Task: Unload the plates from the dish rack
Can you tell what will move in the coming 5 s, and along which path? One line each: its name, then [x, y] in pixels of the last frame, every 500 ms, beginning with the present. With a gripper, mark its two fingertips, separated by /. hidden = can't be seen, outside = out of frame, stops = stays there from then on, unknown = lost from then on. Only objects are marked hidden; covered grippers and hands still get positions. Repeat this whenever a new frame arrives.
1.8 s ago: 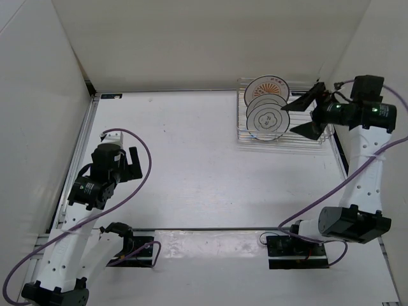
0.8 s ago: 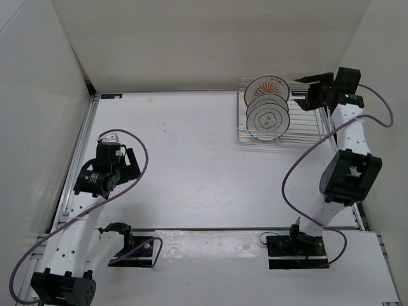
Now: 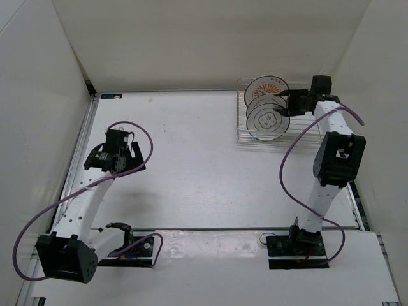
white plate with black flower outline: [268, 122] [267, 122] [265, 116] [272, 113] [279, 90] [276, 148] [250, 162] [239, 168] [236, 174] stops
white plate with black flower outline: [267, 112] [267, 112] [265, 103] stops
plate with orange sunburst pattern: [266, 94] [266, 94] [265, 86] stops
wire dish rack: [282, 113] [282, 113] [280, 104] stops
robot's left gripper: [118, 174]/[140, 167] [117, 172]/[138, 166] [115, 174]/[137, 167] [113, 178]/[135, 172] [115, 177]/[138, 174] [118, 181]/[141, 179] [120, 189]/[142, 186] [119, 190]/[141, 187] [117, 193]/[140, 190] [114, 194]/[137, 191] [113, 195]/[136, 192]
robot's right gripper: [276, 97]/[275, 109] [271, 105]/[271, 110] [269, 105]/[269, 105] [275, 104]/[275, 104] [282, 85]/[282, 85] [275, 156]/[275, 156] [232, 163]/[232, 163] [230, 177]/[230, 177] [233, 184]/[234, 184] [223, 196]/[227, 193] [205, 151]/[224, 148]

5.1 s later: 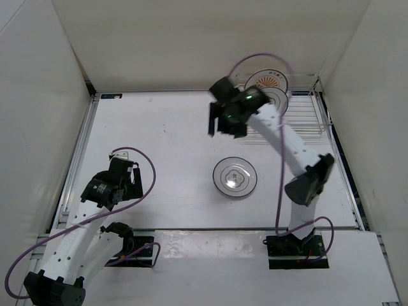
white plate with black flower outline: [267, 105] [267, 105] [267, 105] [267, 105] [267, 109] [268, 113] [268, 113] [268, 113] [268, 113] [269, 113] [274, 111]
wire dish rack: [281, 107] [281, 107] [281, 107] [281, 107] [281, 112] [282, 116] stops
robot's left gripper: [113, 195]/[136, 192] [110, 195]/[134, 192] [108, 194]/[132, 191] [106, 194]/[129, 192] stops
robot's right gripper: [214, 135]/[234, 137] [263, 120]/[278, 135] [269, 123]/[276, 138] [274, 125]/[277, 139] [276, 135]/[277, 140] [276, 137]/[278, 153] [287, 106]/[288, 123] [266, 91]/[268, 106] [266, 93]/[267, 106] [266, 100]/[267, 103] [268, 103]/[268, 104]

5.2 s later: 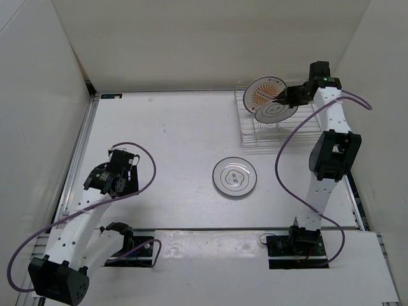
white plate with black flower outline: [276, 110] [282, 90] [274, 106] [250, 145] [229, 153] [231, 158] [234, 162] [238, 170] [241, 173] stops
robot's left gripper: [105, 193]/[129, 191] [112, 194]/[135, 191] [122, 197]/[144, 195] [128, 197]/[150, 196] [127, 197]/[149, 196] [126, 198]/[148, 197] [125, 200]/[147, 199] [127, 203]/[149, 202] stops
robot's right gripper: [274, 101]/[274, 101] [284, 82]/[284, 82] [271, 112]/[271, 112] [244, 142]/[244, 142] [222, 153]/[222, 153] [222, 161]/[222, 161] [225, 167]/[225, 167] [232, 179]/[232, 179] [227, 188]/[234, 184] [226, 191]/[238, 184] [206, 156]/[212, 154]

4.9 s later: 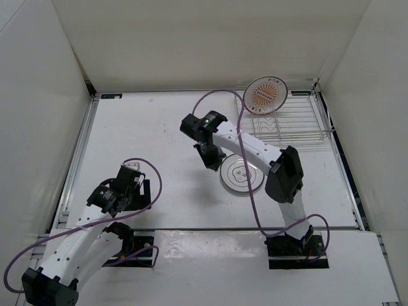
plate with orange sunburst pattern: [265, 96] [265, 96] [265, 96] [265, 96] [265, 96] [266, 97] [269, 97] [265, 92] [240, 97] [200, 159] [200, 179]
robot's left gripper: [125, 205]/[147, 204] [122, 205]/[145, 203] [125, 191]/[147, 189] [124, 185]/[146, 183] [124, 182]/[146, 180] [119, 182]/[141, 178] [119, 186]/[141, 181] [119, 188]/[141, 183] [121, 191]/[144, 187] [123, 197]/[145, 195] [122, 202]/[144, 200]
robot's right gripper: [216, 169]/[216, 169] [254, 109]/[268, 122] [269, 73]/[270, 87] [274, 71]/[273, 83] [271, 77]/[270, 83] [272, 81]/[272, 82] [274, 86]/[274, 87] [280, 77]/[280, 77] [248, 82]/[248, 82] [192, 146]/[192, 146] [182, 169]/[182, 169]

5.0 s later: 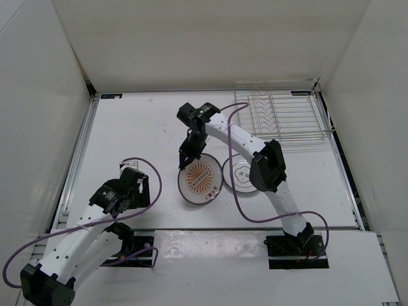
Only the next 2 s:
plate with orange sunburst pattern: [200, 179] [195, 185] stops
robot's left gripper: [122, 202]/[144, 200] [117, 204]/[140, 202] [114, 201]/[137, 201] [116, 190]/[139, 191] [125, 180]/[148, 185]
robot's right gripper: [182, 169]/[182, 169] [168, 173]/[168, 173] [156, 146]/[160, 151] [211, 109]/[229, 117] [276, 174]/[299, 180]

